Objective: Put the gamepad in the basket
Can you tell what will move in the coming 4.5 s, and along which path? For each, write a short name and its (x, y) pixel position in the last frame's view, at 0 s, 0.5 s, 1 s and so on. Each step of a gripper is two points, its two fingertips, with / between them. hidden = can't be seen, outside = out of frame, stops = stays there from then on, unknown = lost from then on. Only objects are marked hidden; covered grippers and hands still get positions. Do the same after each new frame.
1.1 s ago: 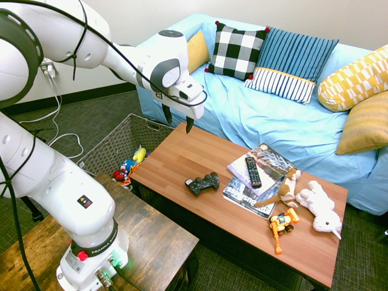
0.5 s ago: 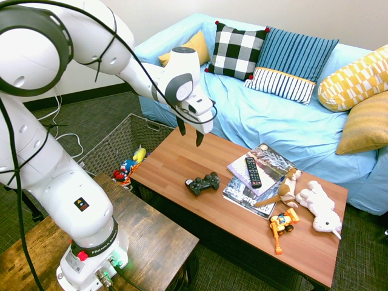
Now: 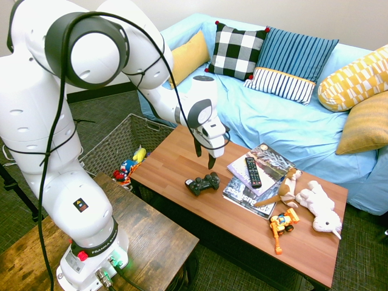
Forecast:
black gamepad: (202, 184) (202, 184) (202, 184) (202, 184) (202, 182) (194, 167) (178, 137) (157, 127) (132, 129) (119, 130)
gripper: (210, 166)/(200, 155) (210, 178)/(202, 166) (208, 188)/(203, 176) (208, 191)/(204, 178) (207, 189)/(203, 178) (208, 176)/(204, 167) (196, 143)/(190, 137) (156, 115)/(150, 111) (126, 120)/(119, 117) (129, 135)/(123, 133)

